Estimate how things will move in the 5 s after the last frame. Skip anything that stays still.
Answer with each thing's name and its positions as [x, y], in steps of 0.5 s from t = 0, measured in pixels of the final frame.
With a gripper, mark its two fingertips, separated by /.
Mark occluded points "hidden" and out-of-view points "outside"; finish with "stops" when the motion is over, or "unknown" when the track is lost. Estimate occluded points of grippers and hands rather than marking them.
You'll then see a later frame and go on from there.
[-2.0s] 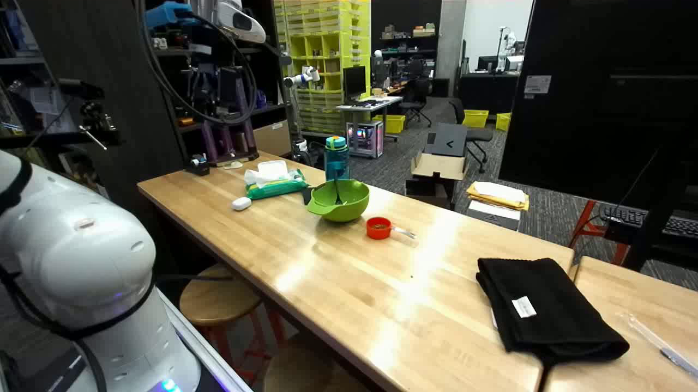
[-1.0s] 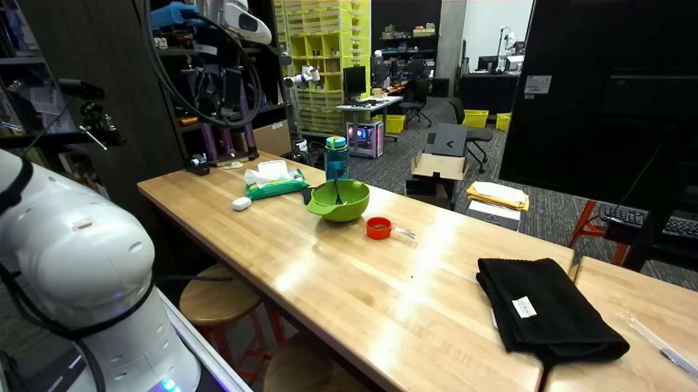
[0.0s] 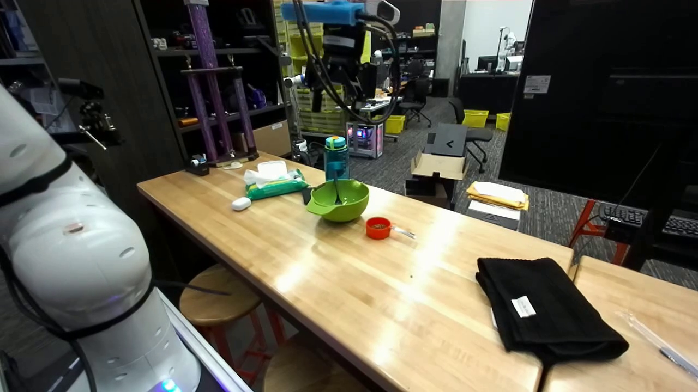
gripper: [351, 121]/[316, 113] [380, 140]/[347, 129] [392, 161]/[362, 147] [407, 183]/[378, 168] [423, 204]/[394, 188] [434, 214]/[404, 195] [432, 213]/[402, 193] [434, 221]/[405, 201] [440, 228]/[411, 209] [434, 233]/[407, 213] [430, 240]/[405, 219]

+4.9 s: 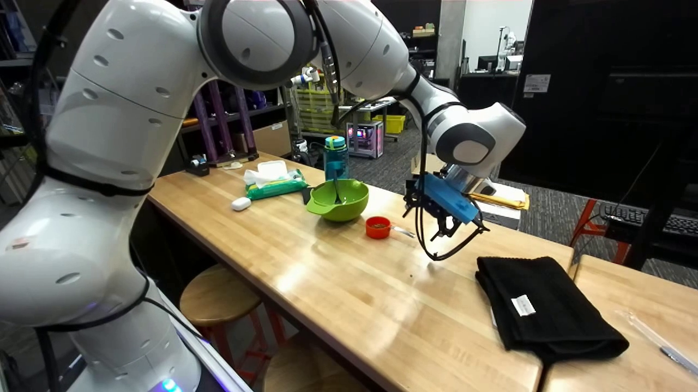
red measuring cup: [383, 229] [383, 229] [383, 229] [383, 229] [383, 229] [380, 227] [378, 226] [376, 226] [372, 225] stops
gripper: [430, 239]/[405, 218] [423, 244]/[399, 222] [416, 240]/[394, 219] [417, 237]/[395, 216] [413, 239]/[393, 216] [408, 240]/[389, 216] [405, 242]/[387, 219] [402, 242]/[387, 223] [398, 241]/[387, 226] [394, 237]/[391, 232] [394, 237]/[391, 233]

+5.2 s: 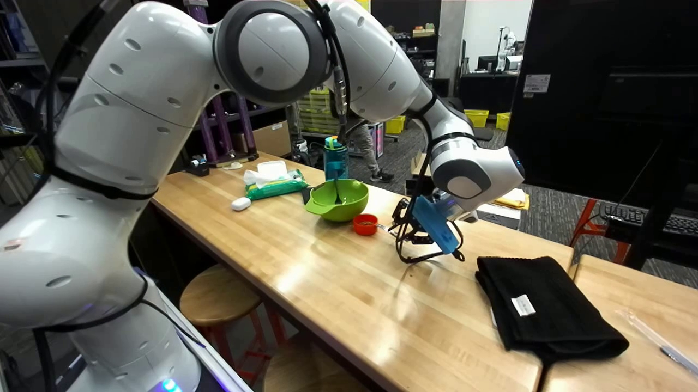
gripper: [396, 240]/[389, 231] [403, 247]/[386, 225] [404, 248]/[386, 223] [402, 247]/[385, 222] [399, 245]/[382, 220] [388, 233]/[372, 210] [388, 230]/[372, 208] [391, 233]/[376, 209] stops

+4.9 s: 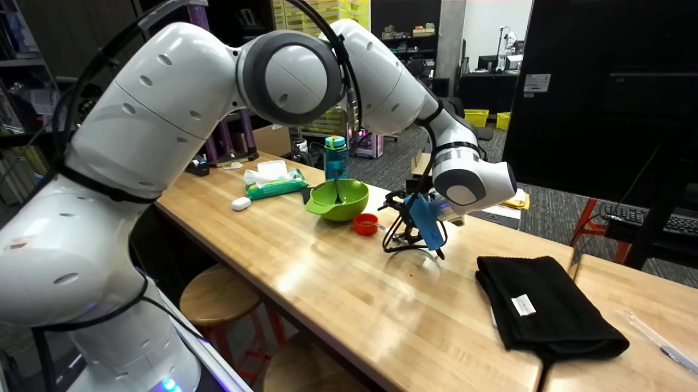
gripper: [392, 238]/[379, 211] [391, 240]/[378, 213] [391, 245]/[377, 218] [391, 245]/[376, 218] [390, 245]/[376, 218] [388, 243]/[373, 217] [383, 239]/[373, 222] [382, 239]/[375, 225] [379, 231]/[375, 224] [378, 227]/[376, 222] [378, 224]/[377, 222]

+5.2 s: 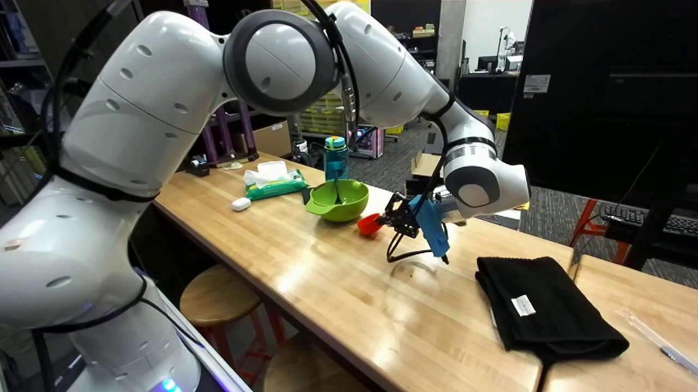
red measuring cup: [373, 223] [376, 223] [378, 222] [380, 220] [382, 216] [385, 207] [382, 199] [372, 191] [366, 184] [360, 183] [352, 184]
gripper: [378, 224]/[377, 222] [380, 224]/[379, 222] [382, 223]/[381, 221] [384, 219]/[383, 217] [385, 212]/[384, 210] [388, 205]/[387, 203] [385, 195]/[383, 194] [375, 187]/[374, 186] [369, 180]/[368, 178] [363, 179]/[362, 177] [356, 180]/[355, 178]

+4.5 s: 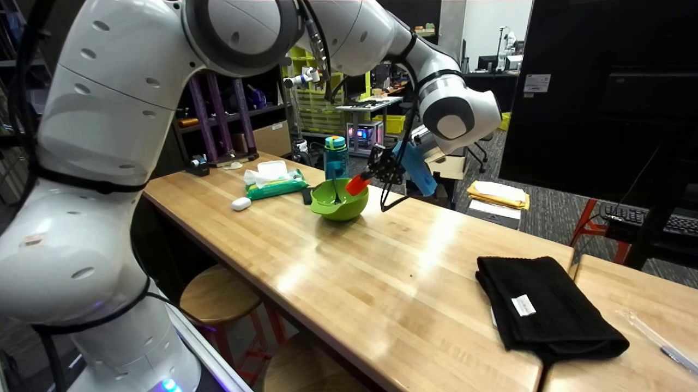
red measuring cup: [360, 183] [351, 184] [344, 186] [342, 188] [343, 189] [345, 191] [346, 192] stops
gripper: [363, 179]/[361, 178] [356, 180]/[354, 178] [346, 179]/[345, 178] [347, 181]/[345, 180] [346, 180]/[344, 179] [349, 177]/[347, 176] [349, 179]/[347, 178] [347, 175]/[345, 175] [346, 173]/[344, 172] [343, 175]/[341, 175] [347, 181]/[340, 180]

